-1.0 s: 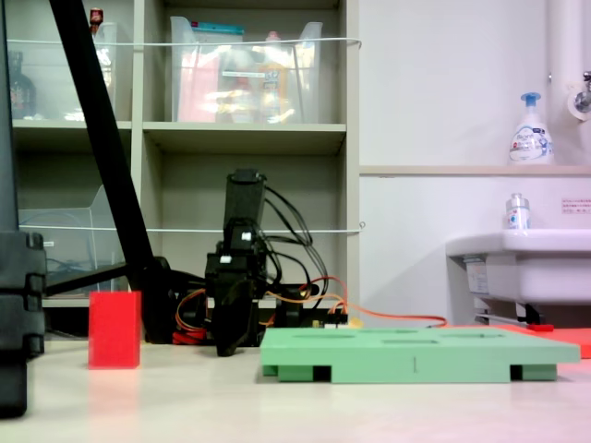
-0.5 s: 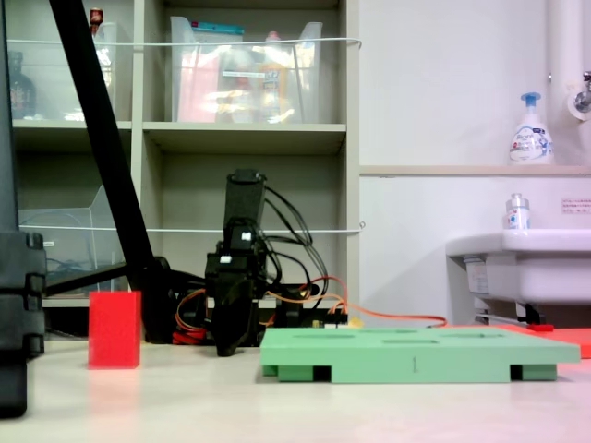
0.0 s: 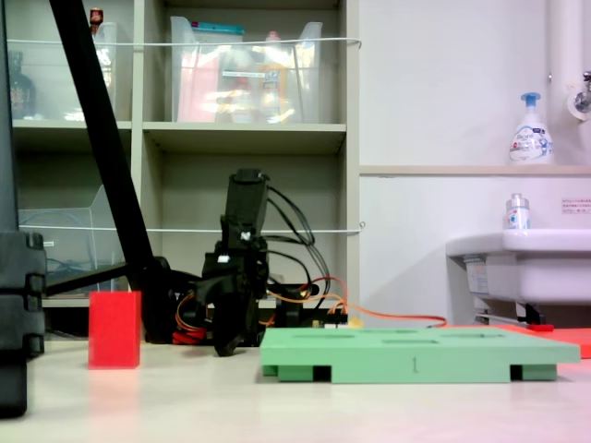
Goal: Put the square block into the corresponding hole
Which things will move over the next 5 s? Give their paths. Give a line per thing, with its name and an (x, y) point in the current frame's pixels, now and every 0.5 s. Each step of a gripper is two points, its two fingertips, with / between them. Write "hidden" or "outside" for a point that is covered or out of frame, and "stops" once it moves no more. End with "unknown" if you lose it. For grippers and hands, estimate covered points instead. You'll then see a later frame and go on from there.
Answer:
red square block: (115, 330) (115, 330) (115, 330) (115, 330) (120, 329) (143, 311) (178, 273) (274, 240) (350, 249) (378, 278) (392, 286)
black robot gripper: (219, 352)/(227, 354) (162, 304)/(206, 321) (104, 256)/(185, 288) (56, 250)/(163, 289) (67, 309)/(157, 329) (112, 314)/(178, 315) (152, 272)/(213, 275) (245, 237)/(305, 241) (320, 253)/(381, 249) (348, 283)/(409, 277) (361, 292)/(423, 284)

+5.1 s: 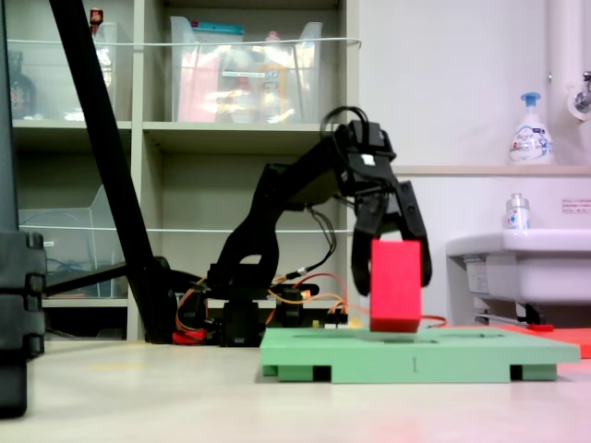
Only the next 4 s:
red square block: (395, 286) (406, 295) (412, 308) (413, 323) (413, 336) stops
black robot gripper: (364, 293)/(426, 284) (374, 302)/(436, 293) (380, 316)/(443, 306) (360, 319)/(447, 320) (329, 282)/(432, 293) (313, 116)/(343, 117) (206, 106)/(216, 111) (232, 353)/(238, 354) (236, 353)/(243, 354)

